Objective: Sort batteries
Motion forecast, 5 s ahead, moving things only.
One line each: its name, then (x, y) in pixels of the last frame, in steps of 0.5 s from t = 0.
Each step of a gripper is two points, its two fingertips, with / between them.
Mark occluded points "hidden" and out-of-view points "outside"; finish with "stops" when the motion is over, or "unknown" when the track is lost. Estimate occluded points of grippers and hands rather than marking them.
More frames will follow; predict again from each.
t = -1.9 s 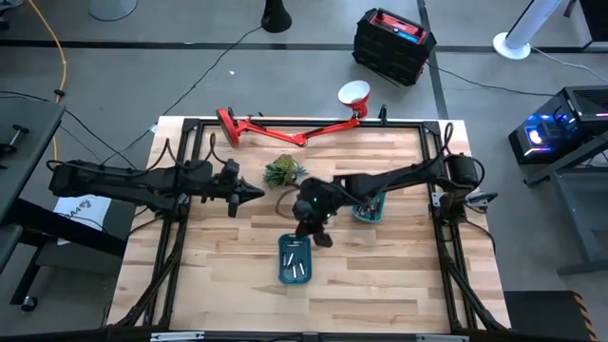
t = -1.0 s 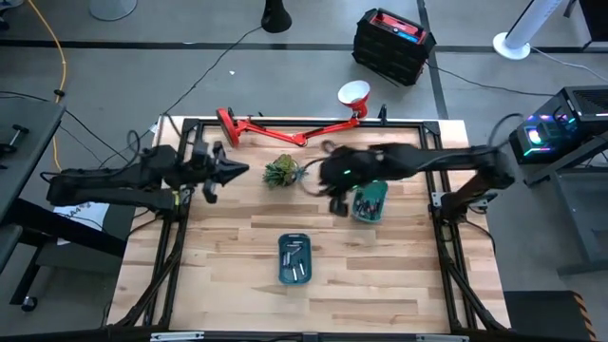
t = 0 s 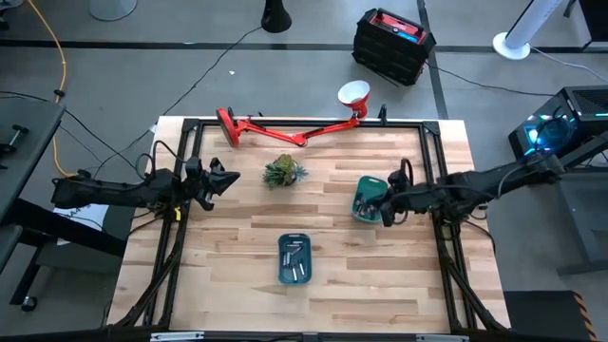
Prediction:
dark blue tray: (295, 258) (295, 258) (295, 258) (295, 258) (295, 258) (295, 258) (293, 247) (291, 233) (289, 219) stops
robot's right gripper: (367, 199)/(367, 199) (361, 192)/(361, 192) (364, 206)/(364, 206) (360, 208)/(360, 208) (318, 233)/(318, 233) (295, 246)/(295, 246) (292, 233)/(292, 233) (278, 210)/(278, 210) (295, 199)/(295, 199) (330, 217)/(330, 217) (357, 210)/(357, 210)

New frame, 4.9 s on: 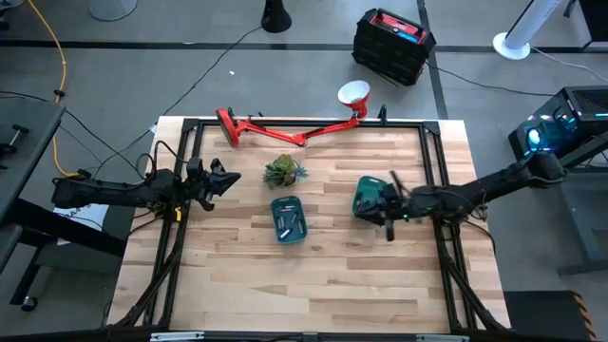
robot's left gripper: (241, 176)/(241, 176) (241, 176)/(241, 176) (241, 176)/(241, 176) (234, 176)/(234, 176) (239, 186)/(239, 186) (239, 186)/(239, 186) (239, 188)/(239, 188) (239, 196)/(239, 196) stops
robot's right gripper: (354, 215)/(354, 215) (364, 205)/(364, 205) (364, 213)/(364, 213) (375, 211)/(375, 211) (385, 202)/(385, 202) stops

